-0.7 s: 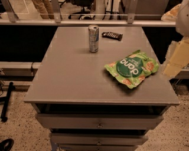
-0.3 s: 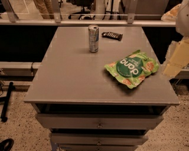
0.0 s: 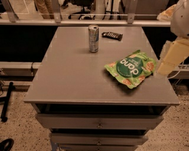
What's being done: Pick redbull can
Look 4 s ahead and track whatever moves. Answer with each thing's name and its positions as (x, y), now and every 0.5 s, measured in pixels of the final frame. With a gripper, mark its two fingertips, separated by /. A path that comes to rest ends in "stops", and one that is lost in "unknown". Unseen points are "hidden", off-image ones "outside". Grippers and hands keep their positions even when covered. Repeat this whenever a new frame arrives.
silver Red Bull can: (94, 39) (94, 39) (94, 39) (94, 39) (94, 39) (93, 39) (89, 40) (92, 28) (95, 17)
robot gripper: (159, 76)/(157, 18) (136, 64)/(141, 16) (119, 55)/(128, 15) (105, 49)/(117, 18) (96, 48)/(109, 22) (88, 47)/(100, 26) (82, 42)/(90, 31) (85, 30)/(92, 19) (87, 18)/(94, 7)

